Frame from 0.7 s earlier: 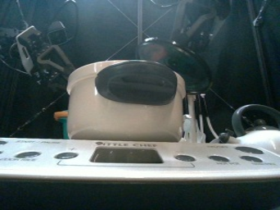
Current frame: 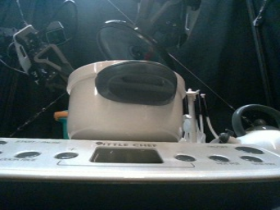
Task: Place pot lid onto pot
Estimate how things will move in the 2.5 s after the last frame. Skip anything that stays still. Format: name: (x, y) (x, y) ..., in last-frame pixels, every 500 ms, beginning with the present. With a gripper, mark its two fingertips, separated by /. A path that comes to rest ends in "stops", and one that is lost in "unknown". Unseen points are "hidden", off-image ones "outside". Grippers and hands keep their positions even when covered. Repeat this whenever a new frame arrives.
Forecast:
dark transparent pot lid: (136, 49) (128, 49) (127, 61) (126, 70) (130, 69) (129, 71)
robot's left gripper: (74, 88)/(69, 72) (71, 91)/(66, 76) (66, 92)/(60, 77) (64, 93)/(57, 79) (64, 94)/(57, 79) (63, 95)/(56, 81)
robot's right gripper: (135, 33)/(141, 53) (122, 34)/(132, 56) (120, 47)/(130, 65) (120, 57)/(129, 74) stops

